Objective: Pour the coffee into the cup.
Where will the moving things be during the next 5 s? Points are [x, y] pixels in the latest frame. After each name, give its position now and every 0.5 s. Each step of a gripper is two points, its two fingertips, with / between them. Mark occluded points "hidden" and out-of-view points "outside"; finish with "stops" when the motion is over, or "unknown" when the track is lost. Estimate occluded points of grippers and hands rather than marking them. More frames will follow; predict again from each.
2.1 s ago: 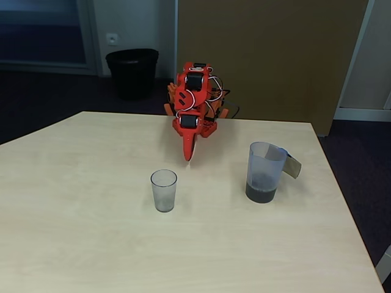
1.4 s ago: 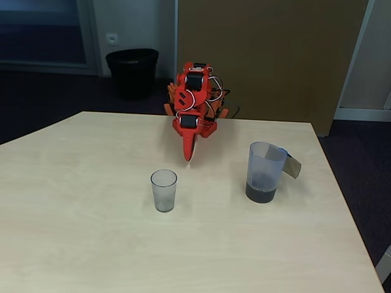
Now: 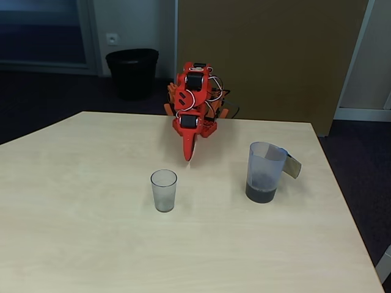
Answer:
translucent blue pitcher with cardboard tab: [268, 171] [268, 171] [268, 171] [268, 171] [268, 171] [268, 171] [268, 171] [268, 172] [266, 175] [262, 180] [257, 185]
gripper: [188, 162]/[188, 162] [215, 162]/[215, 162] [236, 154]/[236, 154] [242, 153]/[242, 153] [254, 154]/[254, 154] [271, 152]/[262, 158] [282, 146]/[273, 154] [291, 148]/[282, 155] [293, 158]/[284, 165] [297, 165]/[289, 171] [297, 171]/[288, 177]

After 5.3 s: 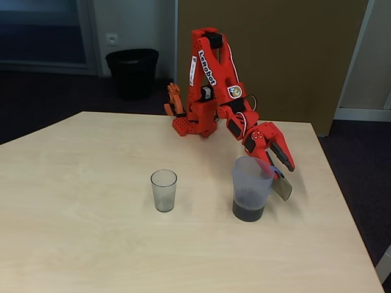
translucent blue pitcher with cardboard tab: [255, 187] [253, 189] [252, 190] [250, 191] [246, 191] [234, 185] [223, 184] [212, 183] [213, 182] [214, 177] [214, 166]
gripper: [296, 173]/[285, 179] [293, 175]/[283, 180] [286, 179]/[278, 183] [280, 183]/[278, 184] [276, 182]/[276, 183] [267, 174]/[266, 174] [255, 171]/[254, 171] [245, 173]/[245, 173] [247, 171]/[246, 172] [248, 166]/[248, 166] [247, 151]/[246, 151]

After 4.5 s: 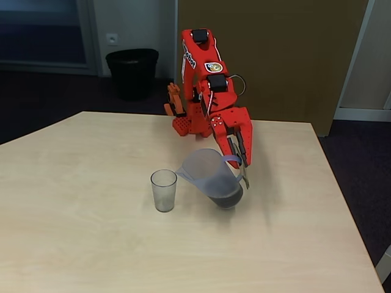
translucent blue pitcher with cardboard tab: [214, 177] [214, 166] [214, 166] [212, 168] [211, 170] [209, 168] [208, 166] [209, 163] [210, 160] [212, 159] [213, 157]
gripper: [248, 166]/[248, 166] [247, 151]/[246, 151] [241, 147]/[240, 147] [234, 147]/[233, 148] [228, 149]/[228, 149] [226, 146]/[226, 146] [221, 143]/[221, 143] [219, 140]/[218, 140] [219, 134]/[218, 135] [219, 130]/[219, 131] [219, 128]/[219, 129]

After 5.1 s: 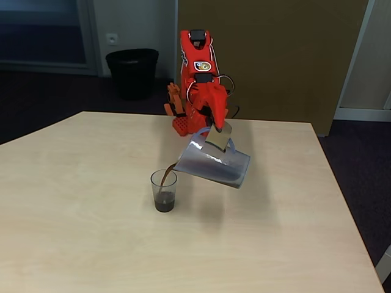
translucent blue pitcher with cardboard tab: [213, 157] [214, 156] [214, 155] [210, 160] [206, 165] [201, 173] [212, 173] [237, 182] [257, 201] [272, 210] [273, 213]
gripper: [219, 128]/[219, 129] [219, 126]/[219, 127] [219, 126]/[219, 126] [219, 126]/[219, 126] [220, 142]/[220, 143] [223, 156]/[223, 156] [241, 158]/[240, 158] [275, 171]/[274, 171] [287, 195]/[287, 195] [301, 200]/[301, 200] [306, 198]/[300, 200]

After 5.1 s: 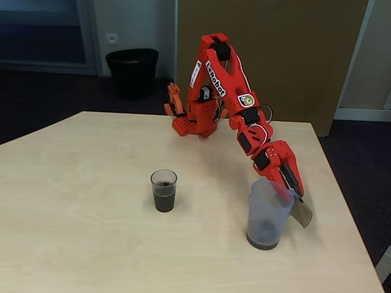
gripper: [306, 198]/[300, 200] [303, 199]/[296, 202] [297, 186]/[291, 189] [269, 163]/[268, 164] [206, 165]/[206, 165] [185, 171]/[185, 171] [188, 166]/[188, 166] [189, 163]/[189, 163] stops

